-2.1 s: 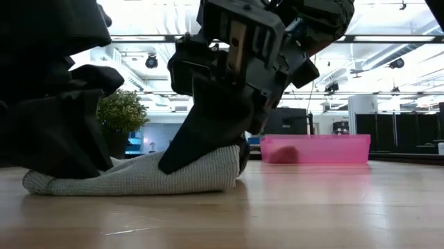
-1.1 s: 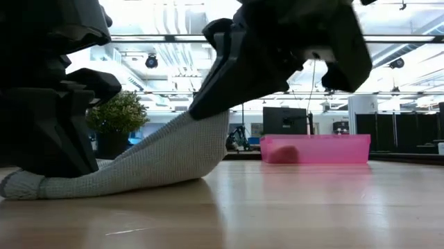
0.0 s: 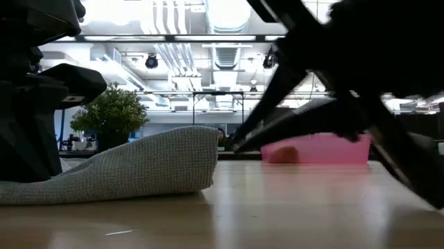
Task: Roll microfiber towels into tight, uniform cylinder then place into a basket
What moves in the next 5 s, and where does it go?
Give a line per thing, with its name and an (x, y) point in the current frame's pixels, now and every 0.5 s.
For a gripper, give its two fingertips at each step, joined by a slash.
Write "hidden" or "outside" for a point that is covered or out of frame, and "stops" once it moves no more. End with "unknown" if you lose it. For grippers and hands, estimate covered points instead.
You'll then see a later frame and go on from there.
gray microfiber towel: (110, 172) (110, 172) (112, 174) (112, 176) (112, 178) (109, 181) (102, 184) (94, 187) (87, 190) (111, 167) (142, 158)
robot's left gripper: (19, 224)/(19, 225) (23, 225)/(23, 225) (22, 222)/(21, 222) (10, 222)/(10, 222) (11, 221)/(10, 221) (6, 219)/(5, 219) outside outside outside outside (104, 111)/(55, 123)
robot's right gripper: (230, 151)/(229, 150) (221, 135)/(221, 134) (221, 124)/(204, 104) (252, 155)/(226, 130) (231, 163)/(200, 134) (212, 185)/(189, 167) (189, 178)/(188, 177) (177, 157)/(177, 157) (195, 206)/(195, 206) (205, 137)/(205, 137) (227, 141)/(227, 141)

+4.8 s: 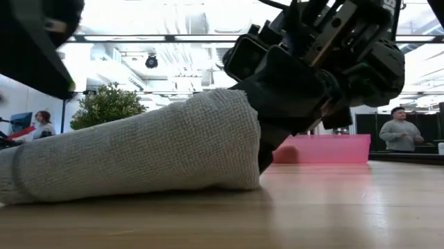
gray microfiber towel: (135, 156) (153, 160) (162, 163) (160, 171) (173, 168) (184, 166) (194, 168) (206, 172) (219, 167) (233, 160) (247, 154)
robot's left gripper: (65, 86)/outside (113, 173)/(68, 192) (111, 195)/(102, 200) (60, 214)/(59, 214) (114, 189)/(114, 189) (129, 150)/(128, 150) (132, 192)/(132, 192) (151, 177)/(151, 176) (155, 177)/(155, 176) (172, 176)/(172, 175) (181, 110)/(178, 108)
robot's right gripper: (225, 135)/(225, 135) (226, 138)/(226, 138) (227, 140)/(227, 140) (253, 100)/(241, 108) (288, 81)/(269, 69) (300, 131)/(286, 106) (325, 158)/(298, 121) (304, 183)/(277, 140) (287, 191)/(285, 188) (304, 236)/(303, 236) (317, 181)/(317, 181)

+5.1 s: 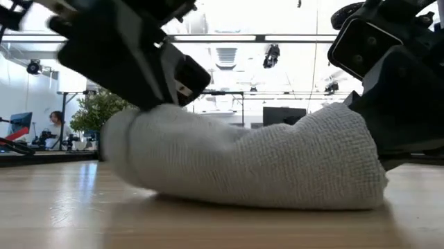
gray microfiber towel: (248, 159) (253, 165) (260, 165) (270, 167) (282, 169) (287, 173) (268, 167) (284, 168) (297, 172) (311, 178) (322, 179)
robot's left gripper: (171, 113)/(162, 109) (184, 92)/(138, 104) (193, 129)/(167, 169) (209, 167)/(186, 203) (208, 189)/(203, 197) (183, 200)/(181, 200) (164, 200)/(163, 199) (171, 210)/(170, 209) (176, 212)/(175, 211) (234, 174)/(232, 169) (201, 160)/(190, 152)
robot's right gripper: (320, 187)/(319, 187) (318, 199)/(318, 199) (302, 193)/(302, 193) (302, 193)/(302, 193) (303, 187)/(303, 187) (338, 197)/(336, 196) (411, 124)/(364, 100) (378, 178)/(339, 128) (365, 190)/(342, 164) outside outside

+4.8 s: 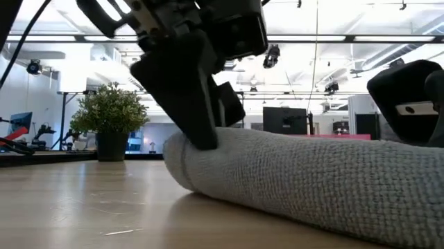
gray microfiber towel: (319, 181) (326, 176) (333, 160) (333, 163) (333, 166) (333, 170) (325, 173) (307, 174) (300, 169) (309, 167) (305, 163)
robot's left gripper: (217, 156)/(210, 149) (211, 114)/(200, 114) (227, 107)/(214, 123) (259, 96)/(229, 131) (285, 121)/(247, 164) (301, 165)/(266, 217) (296, 208)/(283, 226) (251, 214)/(249, 216) (227, 211)/(226, 211) (280, 201)/(281, 200) (279, 197)/(279, 195)
robot's right gripper: outside outside outside outside outside outside outside outside/(443, 140) (402, 2)/(334, 70) (360, 235)/(314, 173) outside/(329, 202)

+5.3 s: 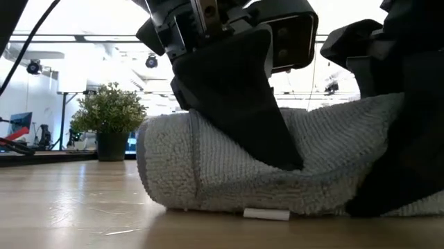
gray microfiber towel: (302, 160) (309, 154) (316, 148) (290, 90) (289, 92) (298, 123) (297, 146) (293, 145) (297, 149) stops
robot's left gripper: (288, 173)/(288, 171) (286, 116)/(279, 96) (208, 55)/(202, 51) outside outside outside outside outside stops
robot's right gripper: (353, 239)/(346, 228) (347, 219)/(346, 217) (340, 178)/(340, 176) (303, 111)/(305, 111) (287, 103)/(289, 104) (299, 134)/(300, 134) (293, 165)/(295, 165) (290, 152)/(292, 152) (300, 159)/(302, 159) (290, 159)/(299, 158) (287, 142)/(303, 140)

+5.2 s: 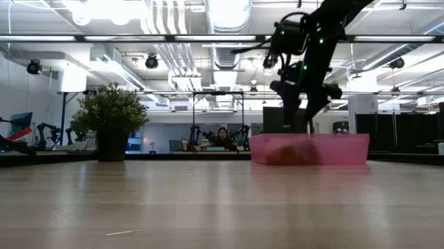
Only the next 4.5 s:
robot's left gripper: outside outside outside outside outside (130, 28)/(130, 28) (118, 53)/(118, 53) (115, 74)/(115, 74) (116, 83)/(116, 83) (116, 90)/(116, 90)
robot's right gripper: (286, 127)/(302, 126) (303, 145)/(315, 143) (303, 146)/(310, 144) (293, 122)/(297, 122) (287, 80)/(287, 80) (324, 82)/(324, 82) (340, 83)/(340, 83) (342, 76)/(342, 76) stops

